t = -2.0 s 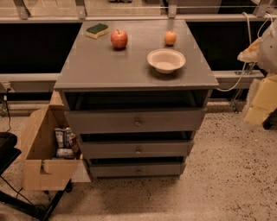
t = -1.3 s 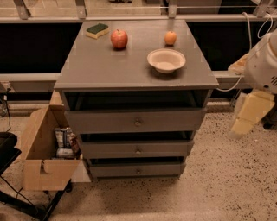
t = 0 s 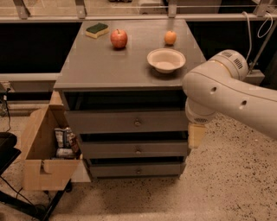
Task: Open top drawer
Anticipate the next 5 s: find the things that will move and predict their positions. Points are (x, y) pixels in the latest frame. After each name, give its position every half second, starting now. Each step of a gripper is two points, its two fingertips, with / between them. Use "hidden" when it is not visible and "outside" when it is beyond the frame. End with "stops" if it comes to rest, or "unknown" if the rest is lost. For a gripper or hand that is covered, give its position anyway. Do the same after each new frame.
gray top drawer: (136, 110) (136, 110) (136, 110) (136, 110) (136, 110) (136, 110) (136, 113) (136, 115) stops
robot gripper: (193, 148)/(191, 139) (194, 147)/(192, 139) (191, 145)/(190, 136) (185, 141)/(184, 133) (182, 139)/(181, 129) (180, 135)/(179, 127) (182, 129)/(181, 124) (182, 130)/(181, 125) (183, 134)/(182, 127) (184, 139)/(182, 129) (185, 145)/(182, 131)

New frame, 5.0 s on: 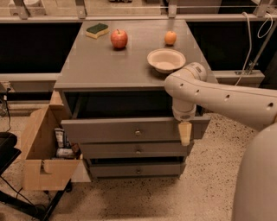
gray top drawer: (136, 115) (136, 115) (136, 116) (136, 121) (136, 126) stops
robot gripper: (185, 145)/(182, 131) (185, 150)/(183, 134) (186, 154)/(183, 136) (187, 153)/(185, 141) (187, 150)/(186, 145) (188, 152)/(186, 146) (188, 153)/(186, 147) (187, 155)/(186, 147) (186, 160)/(185, 149) (186, 167)/(184, 152) (188, 176)/(187, 159)

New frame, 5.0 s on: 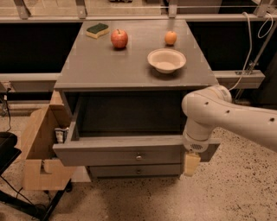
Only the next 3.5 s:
gray top drawer: (136, 128) (136, 138) (137, 143) (137, 144) stops
robot gripper: (188, 176)/(187, 159) (192, 180)/(190, 171) (196, 183)/(194, 179) (195, 186)/(193, 180) (195, 189)/(193, 184) (195, 189)/(193, 184) (191, 200)/(191, 188) (191, 211)/(190, 193)

